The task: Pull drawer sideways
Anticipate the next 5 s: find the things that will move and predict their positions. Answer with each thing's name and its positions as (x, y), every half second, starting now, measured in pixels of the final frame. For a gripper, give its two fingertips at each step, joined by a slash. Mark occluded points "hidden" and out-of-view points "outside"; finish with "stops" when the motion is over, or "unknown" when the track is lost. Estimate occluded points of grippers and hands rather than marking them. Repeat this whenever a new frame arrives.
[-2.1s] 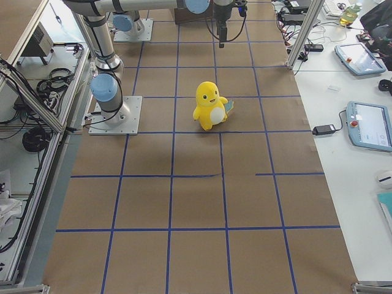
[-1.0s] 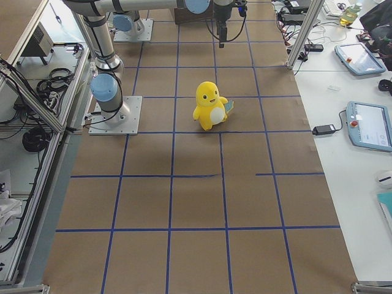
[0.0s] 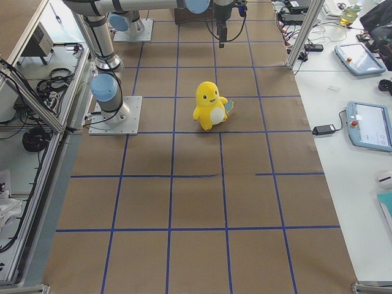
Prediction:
robot's left gripper: outside/(210, 11) outside/(207, 12) outside/(204, 11) outside/(204, 7) outside/(204, 6) outside/(203, 6) stops

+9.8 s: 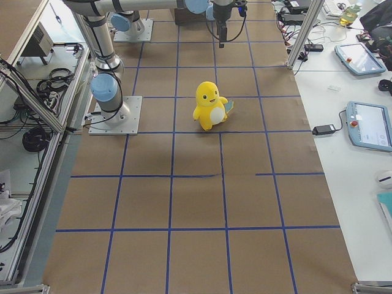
robot's left gripper: outside/(204, 2) (205, 1)/(205, 4) (205, 4)/(205, 7) stops

